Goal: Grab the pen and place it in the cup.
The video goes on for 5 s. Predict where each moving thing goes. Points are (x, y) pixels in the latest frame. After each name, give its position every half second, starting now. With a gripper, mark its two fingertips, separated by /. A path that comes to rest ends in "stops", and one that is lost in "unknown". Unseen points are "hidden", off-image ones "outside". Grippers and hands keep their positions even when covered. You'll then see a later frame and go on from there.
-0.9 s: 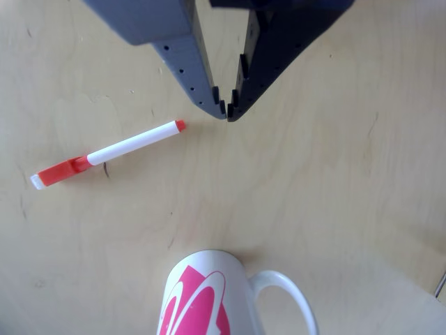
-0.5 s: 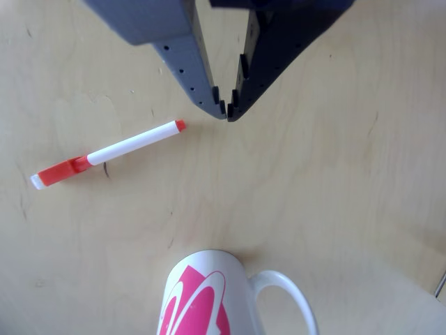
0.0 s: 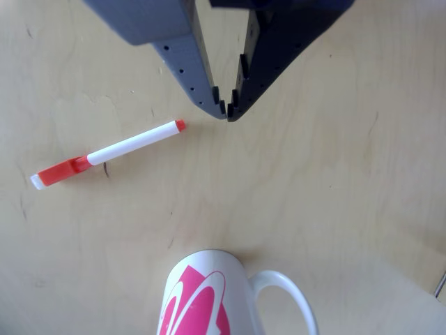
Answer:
red and white marker pen: (107, 154) (107, 154) (107, 154) (107, 154) (107, 154) (117, 109) (133, 118) (147, 165) (161, 163) (167, 159) (167, 153)
grey and black robot gripper: (224, 118)/(231, 121) (224, 118)/(231, 121) (224, 118)/(231, 121) (224, 118)/(231, 121) (152, 117)/(231, 121) (94, 108)/(231, 121) (36, 84)/(231, 121) (9, 73)/(231, 121) (11, 73)/(231, 121) (43, 84)/(231, 121) (97, 101)/(231, 121)

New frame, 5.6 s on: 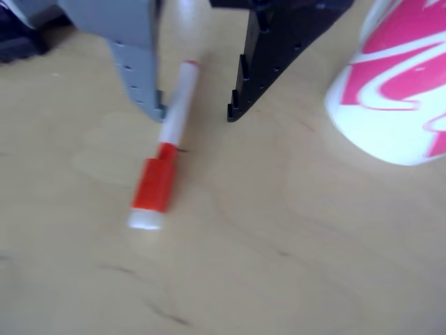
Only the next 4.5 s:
red and white marker pen: (167, 147) (224, 144) (224, 144) (224, 144) (224, 144) (224, 144) (224, 144) (208, 115) (193, 86) (183, 68)
grey and black robot gripper: (161, 121)/(231, 121) (212, 121)/(231, 121) (212, 121)/(231, 121) (212, 121)/(231, 121) (212, 121)/(231, 121) (212, 121)/(231, 121) (212, 121)/(231, 121) (192, 121)/(231, 121) (172, 122)/(231, 121) (160, 122)/(231, 121)

